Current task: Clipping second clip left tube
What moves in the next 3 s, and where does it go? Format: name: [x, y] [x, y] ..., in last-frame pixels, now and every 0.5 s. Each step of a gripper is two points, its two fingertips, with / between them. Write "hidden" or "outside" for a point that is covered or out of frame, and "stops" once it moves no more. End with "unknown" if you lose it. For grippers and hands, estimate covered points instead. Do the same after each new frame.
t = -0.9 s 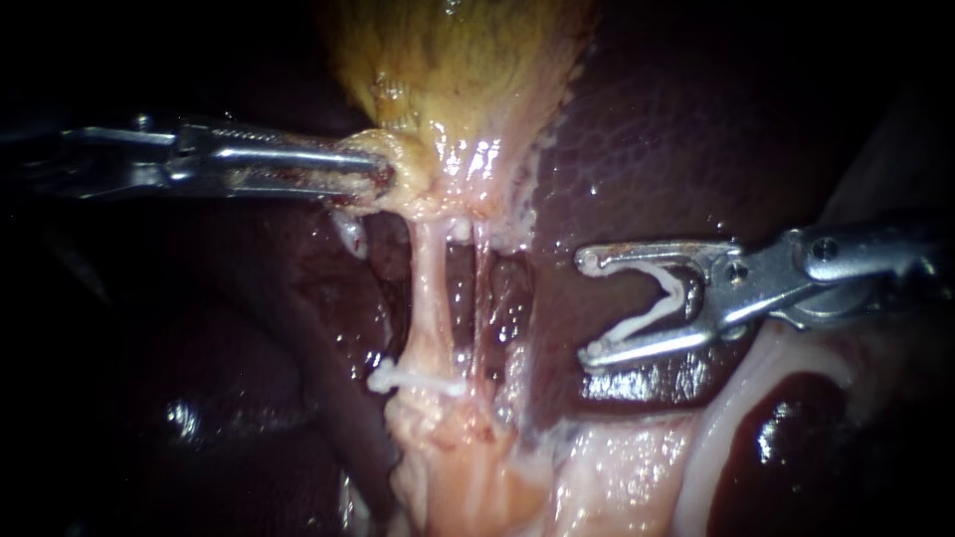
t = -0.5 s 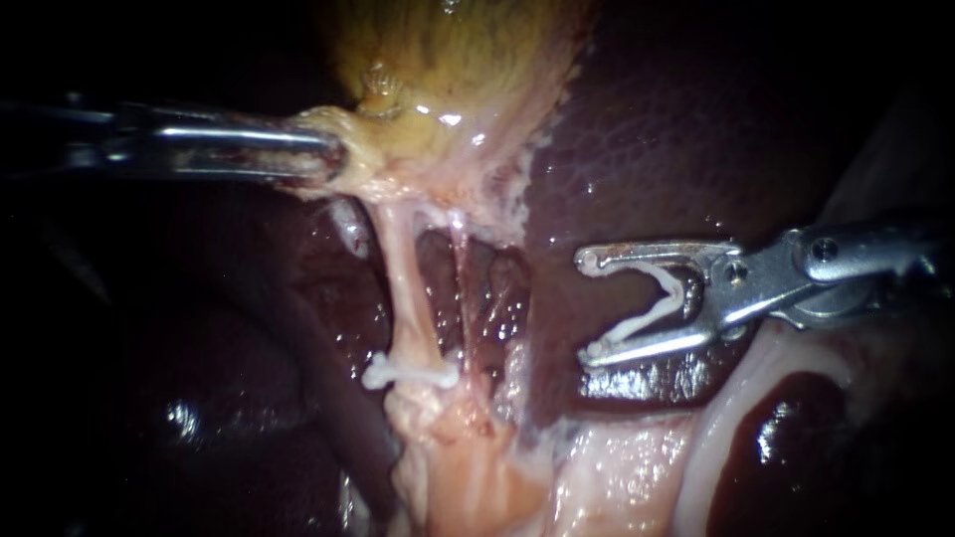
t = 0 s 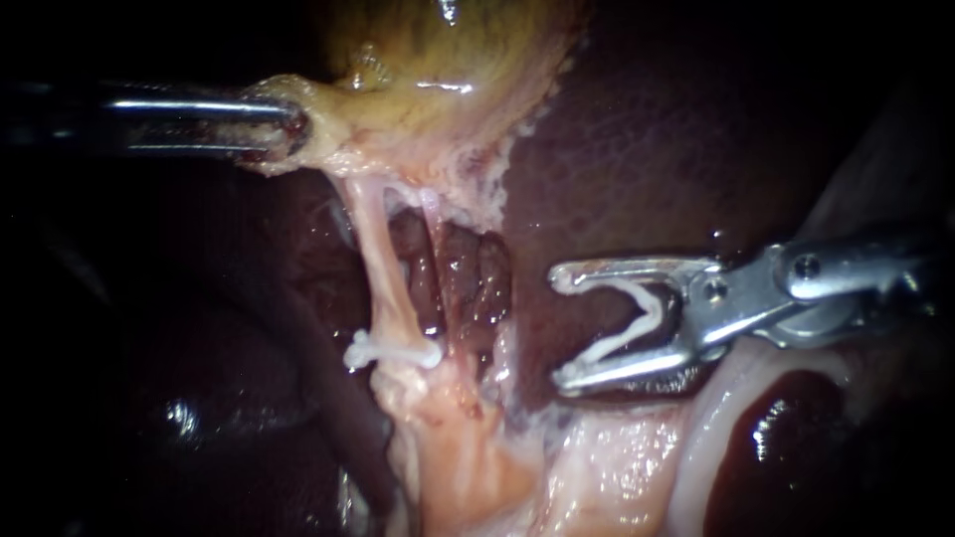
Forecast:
white surgical clip: [622, 319] [488, 345] [446, 337] [406, 343] [380, 393] [371, 404] [360, 394]
white surgical clip: [392, 354] [395, 355] [395, 356] [391, 363] [378, 392] [371, 404] [370, 401]
thick pale pink duct: [384, 277] [388, 282] [388, 283] [385, 287] [373, 305] stops
left gripper: [304, 116]/[297, 146] [312, 125]/[303, 152] [312, 127]/[303, 153] stops
right gripper: [555, 277]/[558, 379] [428, 303]/[415, 406] [393, 302]/[381, 397] [357, 312]/[346, 402] [322, 360]/[312, 454] [311, 377]/[306, 456] [300, 382]/[300, 403]

